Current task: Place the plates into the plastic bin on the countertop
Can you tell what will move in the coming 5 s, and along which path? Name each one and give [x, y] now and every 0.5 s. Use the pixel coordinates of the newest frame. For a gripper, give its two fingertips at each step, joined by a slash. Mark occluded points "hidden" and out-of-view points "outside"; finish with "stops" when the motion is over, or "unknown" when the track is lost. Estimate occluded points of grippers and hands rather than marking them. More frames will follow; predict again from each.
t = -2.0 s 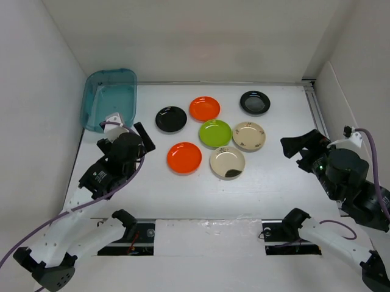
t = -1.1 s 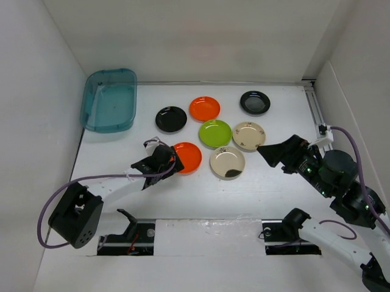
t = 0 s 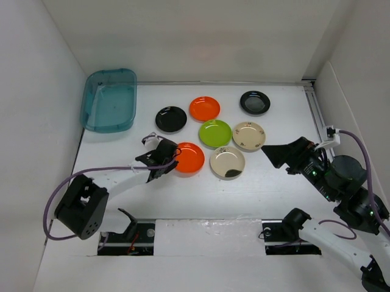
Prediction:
orange plate: [188, 158] [165, 113] [134, 98] [120, 98] [119, 103] stops
green plate: [215, 133] [215, 133] [215, 133] [215, 133] [215, 133] [215, 133] [215, 133] [217, 133] [203, 110] [133, 83] [117, 95]
robot's left gripper: [172, 163]/[173, 162] [150, 118]/[151, 117] [111, 90]/[112, 89] [106, 105]/[110, 99] [107, 91]/[119, 74] [170, 143]/[187, 132] [195, 138]/[210, 131] [203, 136]/[204, 136] [196, 129]/[197, 129] [116, 88]/[117, 87] [107, 107]/[108, 106]
robot's right gripper: [264, 146]/[277, 149] [264, 145]/[278, 149] [261, 143]/[275, 146] [254, 145]/[267, 146] [248, 145]/[261, 146] [243, 143]/[258, 145] [243, 145]/[258, 146] [245, 145]/[259, 147] [246, 146]/[260, 147] [244, 148]/[258, 148] [244, 149]/[258, 148]

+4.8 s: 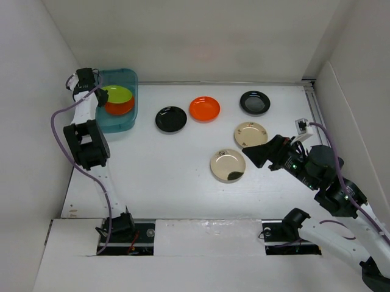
green plate: [116, 94] [118, 98] [119, 101] [119, 102] [119, 102] [119, 102] [119, 102] hidden hidden hidden hidden
cream plate with dark patch: [228, 165] [228, 165] [228, 165] [228, 165] [229, 167] [207, 137] [141, 106] [117, 97] [120, 101] stops
robot's left gripper: [106, 101]/[106, 100] [101, 110]/[110, 93] [144, 97]/[160, 84] [196, 156]/[212, 153] [216, 161]/[218, 161] [188, 127]/[189, 127] [105, 90]/[106, 89] [101, 110]/[107, 98] [125, 90]/[139, 74] [228, 139]/[245, 136] [236, 134]/[244, 132]
robot's right gripper: [244, 148]/[258, 148] [243, 149]/[257, 148] [242, 147]/[257, 147] [250, 146]/[265, 146] [252, 147]/[266, 147] [252, 147]/[265, 147] [251, 148]/[264, 147] [251, 149]/[263, 148] [249, 148]/[262, 147] [261, 144]/[274, 146] [265, 147]/[277, 148]

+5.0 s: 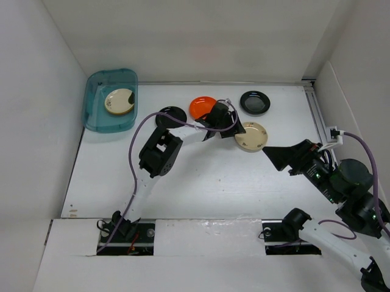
cream floral plate: [251, 136] [228, 108] [183, 87] [121, 85] [119, 97] [119, 101] stops
black plate: [171, 119] [171, 119] [171, 119] [171, 119] [171, 119] [171, 119] [171, 119] [171, 119] [172, 118] [174, 113] [133, 87]
robot's left gripper: [236, 134]/[244, 132] [237, 132]/[238, 132] [154, 73]/[154, 72] [104, 90]/[105, 89] [103, 107]/[108, 97] [115, 73]/[128, 56] [165, 144]/[177, 128] [168, 136]/[174, 123] [169, 131]/[171, 127] [169, 129]/[169, 128] [138, 83]/[138, 82]
robot's right gripper: [265, 147]/[277, 148] [265, 147]/[277, 148] [260, 145]/[273, 147] [257, 145]/[270, 146] [259, 146]/[272, 147] [256, 145]/[269, 146] [252, 147]/[265, 148] [254, 149]/[266, 149] [256, 150]/[268, 150] stops

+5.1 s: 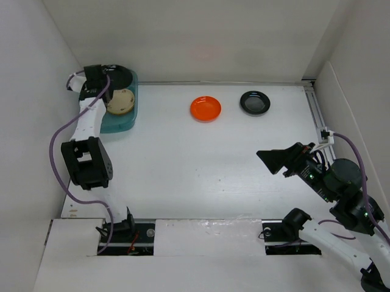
black plate: [116, 77] [116, 99] hidden [119, 100] stops
orange plate: [205, 108] [205, 108] [205, 108] [205, 108] [205, 108] [204, 110] [118, 79] [108, 97] [110, 93] [117, 97] [119, 99]
robot's left gripper: [111, 89]/[111, 89] [108, 111]/[111, 102] [123, 79]/[135, 62] [182, 112]/[196, 104] [188, 107]/[196, 102] [192, 108]/[193, 108] [101, 76]/[101, 76] [95, 109]/[95, 109] [99, 97]/[100, 95] [105, 92]/[116, 75] [184, 96]/[201, 88]
robot's right gripper: [258, 151]/[271, 150] [259, 151]/[271, 150] [252, 149]/[265, 149] [250, 148]/[264, 148] [249, 149]/[263, 150] [249, 149]/[262, 150] [247, 150]/[261, 151] [249, 151]/[262, 151] [249, 151]/[262, 151] [249, 151]/[263, 151] [254, 117]/[269, 128]

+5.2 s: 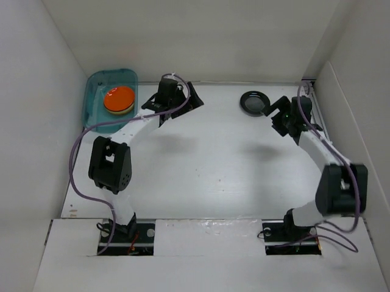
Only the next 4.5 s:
glossy black plate: [255, 103] [255, 103] [253, 104] [239, 113] [210, 129] [203, 122] [164, 99] [114, 91] [119, 98] hidden
robot's left gripper: [185, 110]/[202, 103] [170, 113]/[189, 106] [170, 121]/[189, 114] [182, 126]/[199, 120] [190, 125]/[197, 122] [194, 123]/[195, 122] [135, 90]/[136, 89] [103, 98]/[104, 97] [102, 90]/[114, 73] [139, 102]/[160, 93]
robot's right gripper: [262, 111]/[272, 125] [264, 108]/[270, 121] [266, 107]/[266, 108] [251, 115]/[251, 115] [225, 133]/[225, 133] [220, 127]/[226, 132] [227, 130]/[237, 138] [227, 137]/[237, 145] [222, 141]/[233, 147] [248, 126]/[266, 130]

